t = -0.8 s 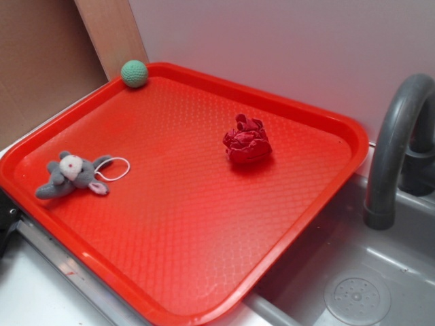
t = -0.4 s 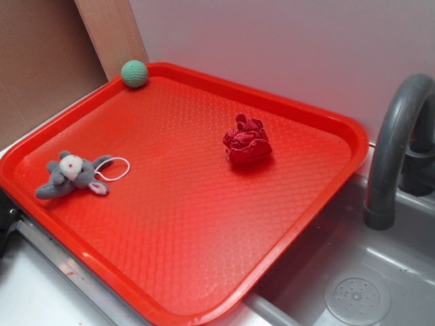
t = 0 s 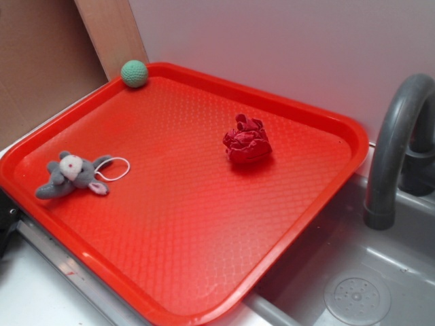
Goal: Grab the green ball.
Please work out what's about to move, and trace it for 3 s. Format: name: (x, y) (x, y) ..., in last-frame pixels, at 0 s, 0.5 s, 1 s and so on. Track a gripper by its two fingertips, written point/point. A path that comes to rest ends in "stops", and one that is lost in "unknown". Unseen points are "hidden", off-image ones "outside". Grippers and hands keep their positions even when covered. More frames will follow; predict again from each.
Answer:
green ball: (135, 74) (135, 74) (135, 74) (135, 74) (136, 74) (125, 68) (93, 18)
robot's right gripper: outside outside/(46, 8) (53, 77)/(88, 50) (106, 89)/(133, 62) (123, 92)/(146, 69) (125, 85)/(143, 72) (90, 24)/(112, 14)

